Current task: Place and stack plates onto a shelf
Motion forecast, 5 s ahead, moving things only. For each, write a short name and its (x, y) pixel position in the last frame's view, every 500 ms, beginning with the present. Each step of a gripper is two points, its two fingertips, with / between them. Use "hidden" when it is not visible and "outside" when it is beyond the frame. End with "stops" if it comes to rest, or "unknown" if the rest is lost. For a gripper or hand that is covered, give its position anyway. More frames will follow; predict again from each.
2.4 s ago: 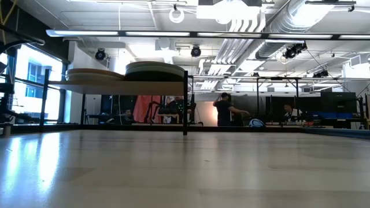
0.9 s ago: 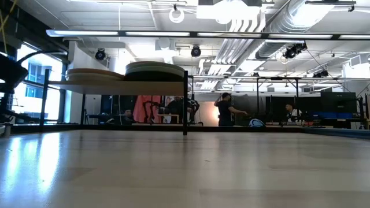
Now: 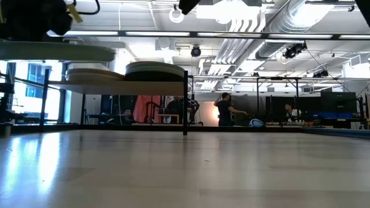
pale green plate: (52, 51) (101, 39) (102, 45) (102, 56) (102, 64) (99, 66) (98, 67) (97, 72) stops
robot's left gripper: (33, 62)/(33, 62) (74, 43)/(74, 43) (75, 32)/(75, 32) (76, 54)/(76, 54) (73, 58)/(73, 58) (74, 59)/(74, 59) (71, 59)/(74, 60) (70, 57)/(73, 57) (89, 44)/(91, 43) (88, 17)/(89, 14) outside
robot's right gripper: (182, 9)/(185, 12) (184, 26)/(184, 28) (186, 34)/(186, 35) (193, 36)/(192, 38) (194, 37)/(193, 38) (194, 37)/(193, 38) (194, 37)/(193, 38) (192, 36)/(191, 38) (191, 33)/(191, 37) (183, 14)/(188, 22) outside

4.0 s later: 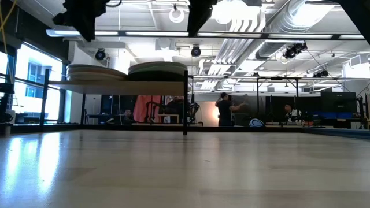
robot's left gripper: (90, 43)/(92, 41) (88, 14)/(88, 10) outside outside (62, 8)/(56, 2) (63, 16)/(57, 10) (68, 35)/(62, 30) (70, 40)/(65, 35) stops
robot's right gripper: (191, 33)/(191, 36) (182, 11)/(187, 20) outside outside outside outside outside outside outside outside outside/(301, 3)

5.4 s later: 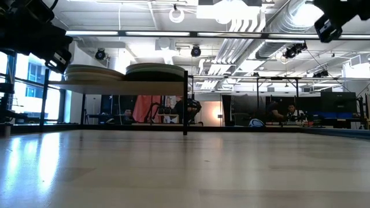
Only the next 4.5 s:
robot's left gripper: (71, 40)/(66, 35) (71, 40)/(66, 35) (79, 42)/(75, 39) (85, 45)/(81, 43) stops
robot's right gripper: outside (331, 14)/(314, 30) (311, 39)/(299, 49) (295, 49)/(288, 56) stops

